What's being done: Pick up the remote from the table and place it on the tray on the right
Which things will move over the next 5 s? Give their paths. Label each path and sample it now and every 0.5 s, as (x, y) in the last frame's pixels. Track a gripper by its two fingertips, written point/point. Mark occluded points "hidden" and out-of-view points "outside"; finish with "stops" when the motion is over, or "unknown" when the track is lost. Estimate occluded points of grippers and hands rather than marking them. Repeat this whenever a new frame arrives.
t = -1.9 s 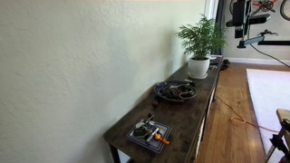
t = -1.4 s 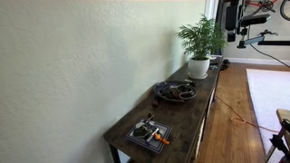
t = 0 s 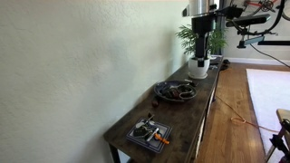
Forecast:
gripper: (204, 58)/(201, 66) (194, 63)/(191, 71) (180, 73)/(178, 81) (175, 76)/(173, 85) (175, 76)/(173, 85) (172, 78)/(173, 86) (166, 81)/(170, 90) (162, 83)/(166, 92) (162, 84)/(166, 92) (161, 87)/(166, 95) (158, 89)/(164, 97)

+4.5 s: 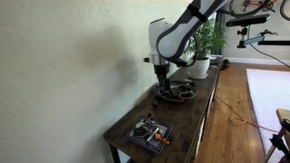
small dark reddish-brown object: (155, 102) (155, 102) (155, 102) (155, 102) (155, 102) (155, 102) (155, 102) (153, 103) (153, 100) (155, 93) (157, 85)
gripper: (162, 87)/(166, 95) (158, 89)/(164, 97) (155, 92)/(163, 99) (154, 94)/(164, 100) (153, 96)/(163, 102) (152, 97)/(162, 104) (154, 100)/(160, 104) (154, 101)/(158, 104) (150, 101)/(155, 104) (150, 94)/(155, 98) (155, 83)/(159, 86)

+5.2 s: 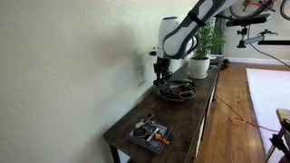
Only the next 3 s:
small dark reddish-brown object: (158, 82) (163, 84) (167, 89) stops
gripper: (159, 80)/(163, 83) (165, 82)/(168, 85) (168, 87)/(171, 90) (167, 84)/(173, 89) (170, 76)/(176, 83) (172, 74)/(174, 81) unknown

